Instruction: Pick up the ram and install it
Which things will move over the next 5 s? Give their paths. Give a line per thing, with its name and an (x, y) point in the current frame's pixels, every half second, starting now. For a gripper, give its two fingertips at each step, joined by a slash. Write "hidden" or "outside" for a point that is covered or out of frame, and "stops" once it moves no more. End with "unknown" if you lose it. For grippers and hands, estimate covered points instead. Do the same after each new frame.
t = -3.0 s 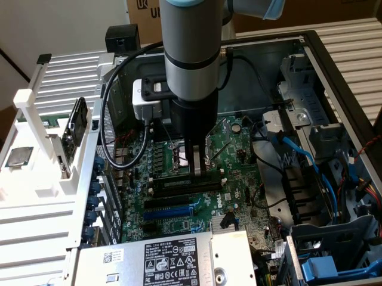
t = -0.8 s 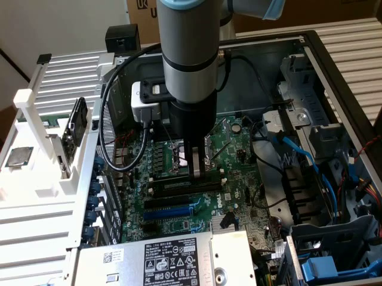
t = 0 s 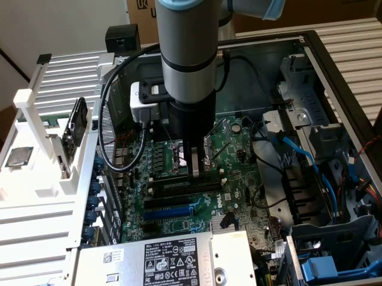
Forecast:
black robot gripper: (195, 185)/(194, 181) (195, 185)/(194, 181) (195, 185)/(194, 181) (195, 186)/(194, 182) (195, 186)/(194, 183) (195, 187)/(194, 183) (195, 187)/(194, 183) (195, 188)/(194, 181) (195, 187)/(193, 177) (193, 183)/(191, 173) (192, 180)/(190, 170)

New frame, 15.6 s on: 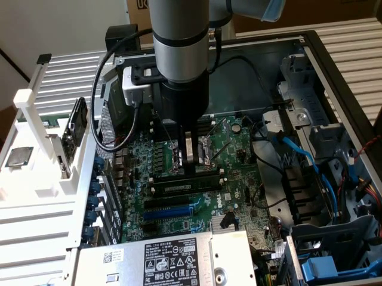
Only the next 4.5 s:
black robot gripper: (190, 174)/(189, 171) (189, 169)/(189, 166) (189, 164)/(188, 161) stops

